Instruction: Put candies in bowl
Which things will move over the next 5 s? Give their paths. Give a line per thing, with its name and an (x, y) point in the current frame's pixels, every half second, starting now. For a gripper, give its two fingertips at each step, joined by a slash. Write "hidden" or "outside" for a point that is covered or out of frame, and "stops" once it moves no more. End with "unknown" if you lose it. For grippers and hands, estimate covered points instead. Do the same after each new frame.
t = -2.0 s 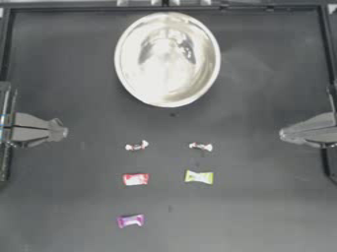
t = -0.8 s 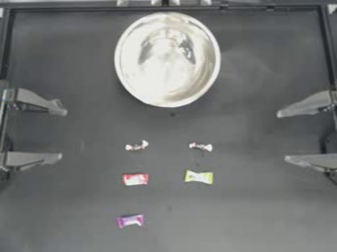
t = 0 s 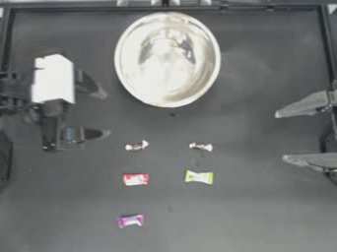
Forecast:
brown and white twist-wrapped candy: (137, 146) (137, 146) (137, 146) (137, 146) (137, 146) (137, 146) (137, 146) (138, 146) hidden (160, 67) (165, 58)
robot's left gripper: (102, 87)/(104, 129) (126, 105)/(126, 144) (136, 118)/(134, 155) (140, 126)/(138, 160) (140, 126)/(139, 159) (142, 126)/(141, 158) (142, 127)/(141, 158) (141, 139)/(141, 147) (144, 137)/(144, 140) (162, 86)/(162, 89) (168, 53)/(169, 56)

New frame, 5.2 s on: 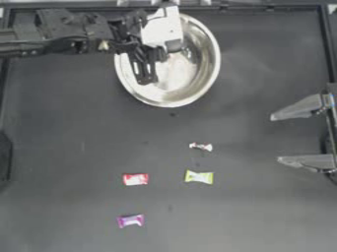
brown and white twist-wrapped candy: (167, 54) (171, 87) stops
robot's left gripper: (169, 51)/(169, 56) (169, 35)/(175, 68) (165, 51)/(168, 92) (104, 85)/(103, 134) (80, 107)/(77, 153) (80, 110)/(76, 156) stops
robot's right gripper: (278, 160)/(271, 111) (279, 160)/(272, 111) (280, 160)/(273, 111) (288, 156)/(281, 107) (287, 150)/(281, 102) (245, 127)/(250, 86) (212, 129)/(218, 91) (202, 151)/(205, 116) (198, 154)/(201, 120) (193, 154)/(197, 121) (192, 155)/(196, 123)

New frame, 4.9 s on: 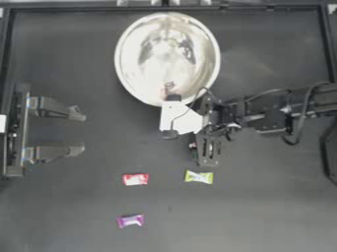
brown and white twist-wrapped candy: (201, 146) (199, 147) (190, 132) (180, 108) (173, 59) (169, 57) (166, 70) stops
robot's left gripper: (80, 112)/(76, 157) (80, 113)/(77, 157) (80, 112)/(77, 157) (80, 113)/(77, 158) (82, 114)/(78, 158) (83, 114)/(80, 158) (83, 115)/(80, 158) (82, 114)/(79, 158) (79, 112)/(75, 157) (93, 113)/(89, 157) (127, 138)/(124, 176)
robot's right gripper: (193, 155)/(196, 123) (192, 145)/(194, 128) (191, 140)/(192, 131) (178, 107)/(179, 97) (168, 55)/(171, 45) (161, 59)/(169, 35) (157, 63)/(168, 29) (180, 96)/(188, 53) (237, 140)/(236, 93) (258, 150)/(255, 103) (259, 150)/(255, 104)

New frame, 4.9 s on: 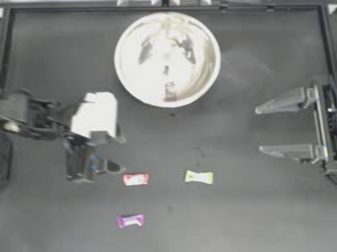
red and white wrapped candy: (136, 179) (136, 179) (136, 179) (136, 179) (135, 179) hidden (147, 68) (153, 61) (162, 50) (166, 52) (171, 53)
robot's left gripper: (125, 134)/(121, 173) (137, 151)/(134, 188) (143, 162)/(139, 197) (142, 167)/(139, 200) (138, 183)/(137, 188) (148, 174)/(148, 176) (152, 98)/(152, 100) (155, 50)/(156, 51) (166, 47)/(166, 51) (162, 29)/(171, 61) (158, 31)/(166, 67)

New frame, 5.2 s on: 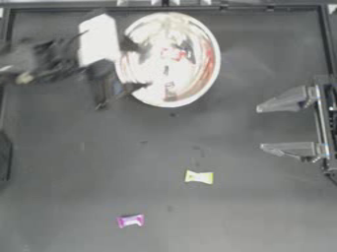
green and white wrapped candy: (199, 177) (199, 177) (199, 177) (199, 177) (199, 177) (199, 177) (199, 177) (199, 177) (198, 176) (193, 174) (191, 133)
robot's left gripper: (147, 44)/(155, 84) (107, 88)/(107, 136) (89, 117)/(83, 164) (83, 122)/(76, 168) (80, 122)/(73, 167) (78, 120)/(71, 165) stops
robot's right gripper: (260, 148)/(257, 102) (260, 148)/(257, 102) (259, 149)/(256, 103) (233, 155)/(232, 114) (206, 168)/(207, 131) (197, 186)/(199, 149) (194, 188)/(195, 153) (190, 188)/(192, 154) (190, 183)/(191, 163) (187, 176)/(187, 170) (187, 141)/(188, 134)

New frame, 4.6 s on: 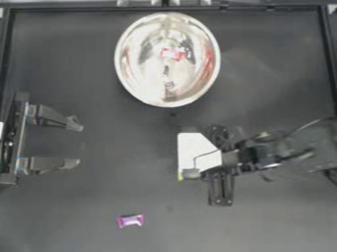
green and white wrapped candy: (191, 174) (192, 117) (184, 52) (174, 46) (158, 90) stops
robot's left gripper: (78, 120)/(72, 165) (78, 120)/(72, 165) (78, 120)/(72, 165) (78, 120)/(72, 164) (78, 119)/(72, 163) (78, 117)/(73, 161) (78, 118)/(73, 162) (78, 118)/(72, 163) (100, 133)/(91, 178) (123, 159)/(117, 202) (129, 180)/(130, 222)
robot's right gripper: (185, 173)/(185, 166) (187, 118)/(188, 111) (182, 50)/(185, 44) (170, 44)/(173, 36) (164, 57)/(177, 25) (166, 62)/(180, 27) (195, 107)/(201, 63) (250, 155)/(245, 106) (275, 164)/(266, 117) (280, 164)/(271, 117) (281, 164)/(272, 117)

